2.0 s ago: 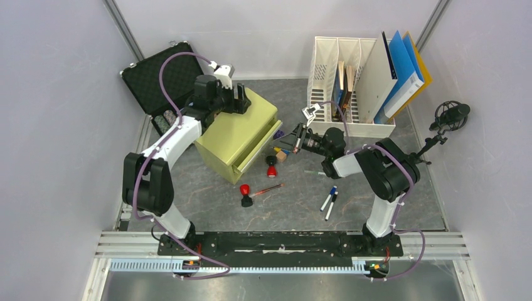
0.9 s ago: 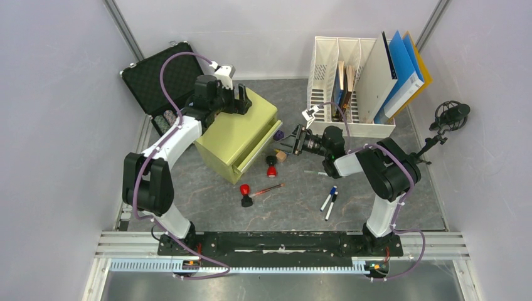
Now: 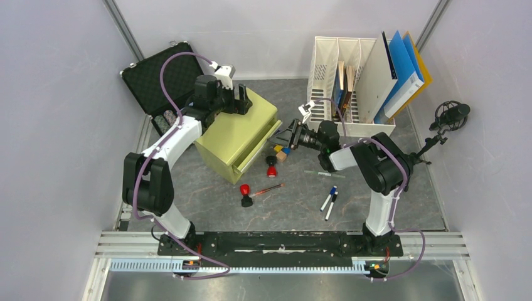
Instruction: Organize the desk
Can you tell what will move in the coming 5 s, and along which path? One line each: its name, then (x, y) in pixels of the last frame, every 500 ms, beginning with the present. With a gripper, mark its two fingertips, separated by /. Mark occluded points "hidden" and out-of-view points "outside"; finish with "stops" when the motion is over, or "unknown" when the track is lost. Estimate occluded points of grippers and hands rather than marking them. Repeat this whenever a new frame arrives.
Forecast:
robot's right gripper: (267, 140)/(271, 141) (266, 138)/(269, 140) (267, 138)/(267, 138) (268, 142)/(268, 142) (264, 132)/(266, 133) (263, 133)/(265, 134) (261, 132)/(263, 133) stops

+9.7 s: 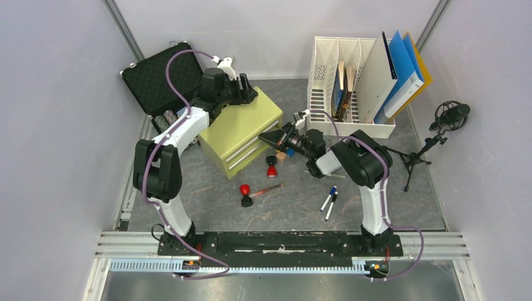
green drawer: (253, 141) (255, 143) (257, 145) (259, 147) (259, 147) stops
robot's left gripper: (244, 99)/(258, 98) (245, 98)/(257, 97) (245, 97)/(257, 97) (245, 97)/(257, 97) (243, 98)/(259, 97) (233, 102)/(253, 105) (226, 118)/(243, 130) (239, 133)/(253, 148) (259, 143)/(273, 159) (262, 143)/(279, 158) (267, 152)/(284, 165)
robot's right gripper: (258, 137)/(258, 137) (260, 139)/(260, 139) (265, 143)/(265, 143) (266, 152)/(266, 152) (270, 154)/(271, 153) (281, 142)/(285, 131) (307, 147)/(312, 134) (312, 149)/(318, 135) (318, 147)/(326, 134) (328, 149)/(337, 137) (336, 157)/(345, 146)

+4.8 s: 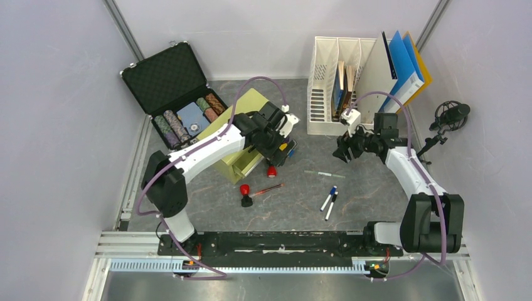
pale green pen: (325, 174) (325, 174) (325, 174) (325, 172) (320, 159) hidden hidden hidden (264, 146) stops
robot's left gripper: (266, 149)/(282, 163) (268, 152)/(284, 166) (267, 140)/(284, 154) (247, 124)/(266, 134) (230, 116)/(249, 121) (217, 107)/(237, 110) (210, 100)/(230, 103) (207, 101)/(227, 104) stops
robot's right gripper: (333, 153)/(342, 142) (338, 163)/(346, 151) (330, 176)/(334, 162) (330, 177)/(332, 166) (331, 168)/(331, 168) (305, 131)/(305, 131) (271, 135)/(271, 135) (271, 138)/(264, 127) (313, 168)/(307, 157) (327, 205)/(321, 196) (325, 207)/(320, 199)

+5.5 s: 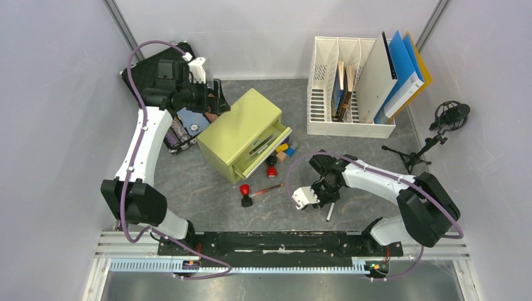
robot's left gripper: (209, 106)/(229, 108) (209, 106)/(229, 108) (208, 105)/(228, 107) (205, 106)/(226, 109) (205, 107)/(226, 109) (203, 107)/(224, 109) (205, 110)/(226, 112) (205, 111)/(226, 113) (205, 111)/(226, 113) (203, 113)/(224, 116) (203, 117)/(224, 120)
robot's right gripper: (323, 204)/(321, 201) (312, 181)/(312, 181) (280, 135)/(279, 134) (264, 147)/(260, 141) (277, 147)/(269, 136) (317, 166)/(310, 153) (336, 198)/(327, 184) (338, 214)/(330, 204) (333, 207)/(333, 207) (306, 170)/(306, 169) (277, 145)/(277, 144)

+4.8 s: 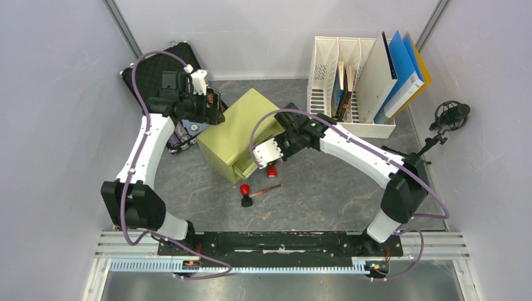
red and black stamp: (246, 195) (246, 195) (246, 195) (246, 195) (246, 195) (246, 195) (246, 195) (245, 196) (238, 197) (231, 197) (223, 198)
robot's right gripper: (285, 146)/(284, 145) (269, 144)/(269, 143) (271, 145)/(263, 132) (277, 134)/(275, 115) (292, 186)/(288, 171) (279, 192)/(275, 181) (278, 193)/(275, 184) (277, 190)/(277, 189) (301, 193)/(301, 192) (285, 148)/(285, 148) (275, 139)/(274, 138)

